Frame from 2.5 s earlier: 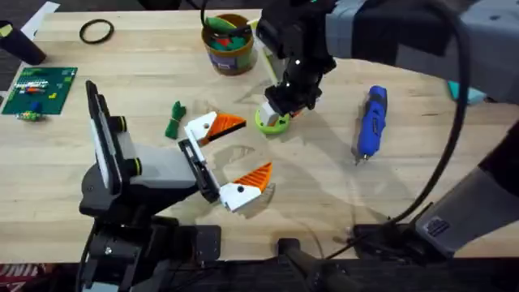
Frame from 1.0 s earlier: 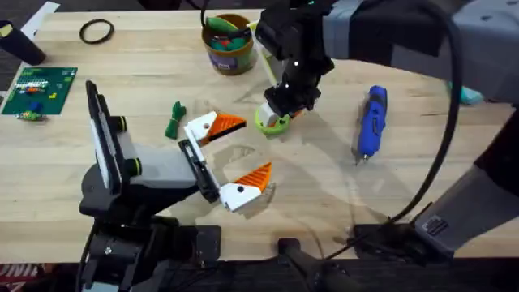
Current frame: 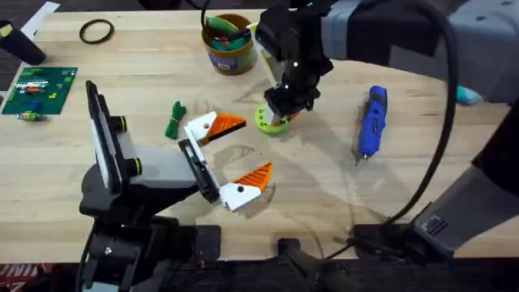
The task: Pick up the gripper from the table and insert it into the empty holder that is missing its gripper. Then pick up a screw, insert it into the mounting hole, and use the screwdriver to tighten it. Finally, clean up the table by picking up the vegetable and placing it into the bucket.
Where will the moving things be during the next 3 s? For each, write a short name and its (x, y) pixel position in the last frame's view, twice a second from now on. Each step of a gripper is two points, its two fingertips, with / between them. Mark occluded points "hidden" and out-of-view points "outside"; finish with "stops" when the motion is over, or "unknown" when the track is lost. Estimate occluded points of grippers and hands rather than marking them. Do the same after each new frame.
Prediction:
right gripper: (273, 127)/(285, 121) (275, 126)/(284, 122) (276, 125)/(283, 123) (277, 120)/(281, 118) (275, 95)/(279, 93) (273, 71)/(278, 69) (271, 51)/(277, 49)

